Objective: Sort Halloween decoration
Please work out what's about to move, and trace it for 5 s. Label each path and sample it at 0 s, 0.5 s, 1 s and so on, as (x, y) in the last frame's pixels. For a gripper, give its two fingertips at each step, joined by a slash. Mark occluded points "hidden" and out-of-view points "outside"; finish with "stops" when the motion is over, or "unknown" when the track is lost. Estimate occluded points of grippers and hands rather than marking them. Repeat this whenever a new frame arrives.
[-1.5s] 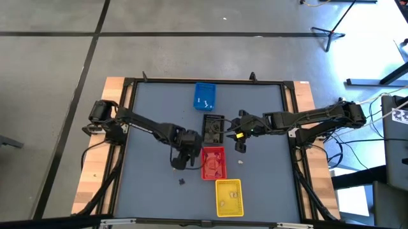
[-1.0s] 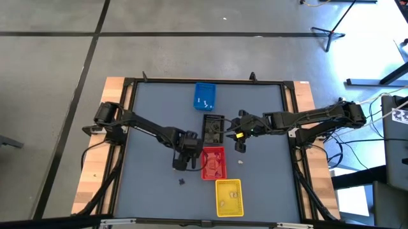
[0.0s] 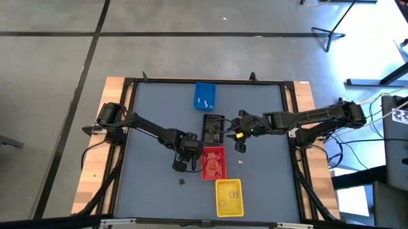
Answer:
robot's left gripper: (191, 153)/(190, 156) (190, 154)/(190, 155) (190, 153)/(190, 153) (193, 142)/(193, 143) (200, 120)/(200, 121) (205, 97)/(205, 97) (204, 94)/(205, 96) stops
robot's right gripper: (227, 136)/(227, 130) (227, 136)/(227, 130) (227, 136)/(227, 130) (227, 136)/(227, 130) (226, 136)/(227, 130) (226, 136)/(227, 130) (226, 136)/(227, 130) (227, 136)/(227, 130) (227, 136)/(227, 131) (230, 146)/(231, 136) (234, 162)/(235, 152)

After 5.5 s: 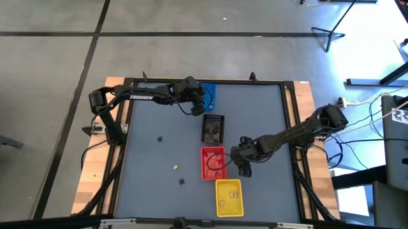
robot's left gripper: (204, 93)/(205, 97) (204, 93)/(205, 97) (204, 93)/(205, 97) (204, 93)/(205, 97) (204, 93)/(205, 97) (204, 93)/(205, 97) (204, 93)/(205, 97) (203, 92)/(205, 96) (202, 94)/(204, 99) (189, 111)/(189, 116) (178, 137)/(178, 142)
robot's right gripper: (237, 164)/(238, 154) (239, 166)/(240, 156) (240, 164)/(240, 159) (240, 163)/(240, 161) (241, 162)/(241, 160) (232, 182)/(231, 179) (234, 195)/(233, 192) (234, 195)/(233, 192) (233, 195)/(230, 186) (233, 191)/(231, 182) (233, 190)/(231, 181)

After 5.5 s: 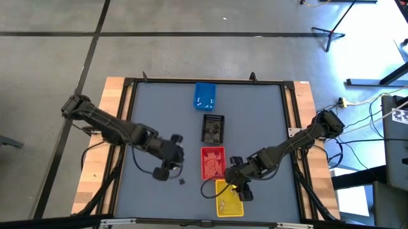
robot's left gripper: (183, 161)/(181, 166) (186, 177)/(182, 182) (183, 182)/(178, 185) (184, 182)/(180, 185) (184, 181)/(180, 184) (184, 181)/(180, 184) (182, 182)/(181, 183) (181, 182)/(181, 183) (188, 173)/(188, 173) (209, 143)/(209, 144) (212, 126)/(212, 126)

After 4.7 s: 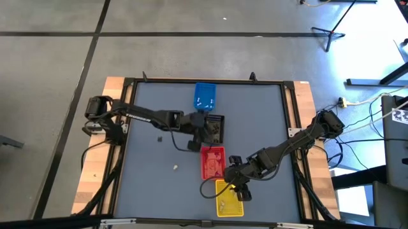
robot's left gripper: (212, 133)/(212, 133) (212, 124)/(212, 125) (212, 121)/(212, 128) (193, 141)/(193, 147) (179, 154)/(180, 161) (178, 161)/(179, 167) (176, 163)/(177, 169) (175, 164)/(176, 170) (175, 166)/(176, 170) (176, 167)/(176, 168) (192, 175)/(192, 176)

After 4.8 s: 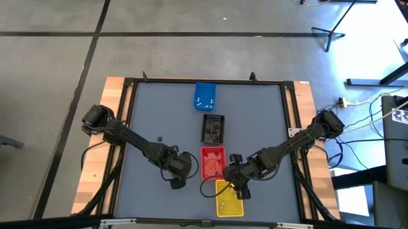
robot's left gripper: (182, 169)/(182, 171) (206, 176)/(206, 178) (222, 184)/(221, 185) (224, 189)/(223, 191) (224, 188)/(223, 192) (228, 177)/(226, 183) (217, 132)/(216, 138) (182, 108)/(183, 113) (161, 112)/(163, 117) (159, 118)/(161, 122) (156, 129)/(158, 135)
robot's right gripper: (230, 186)/(228, 177) (227, 186)/(225, 177) (228, 184)/(226, 174) (239, 171)/(235, 160) (247, 161)/(243, 149) (253, 149)/(250, 138) (257, 135)/(256, 127) (263, 136)/(262, 127) (258, 136)/(257, 127) stops

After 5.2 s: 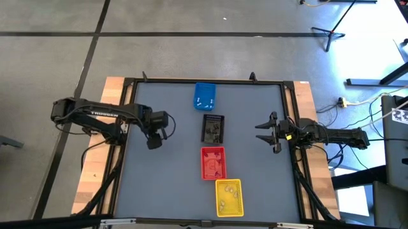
robot's left gripper: (156, 132)/(158, 139) (154, 136)/(159, 141) (157, 135)/(163, 138) (157, 137)/(164, 140) (158, 138)/(164, 140) (158, 138)/(162, 139) (159, 139)/(161, 139) (162, 138)/(163, 138) (163, 138)/(163, 138) (169, 141)/(169, 141) (190, 132)/(190, 132)

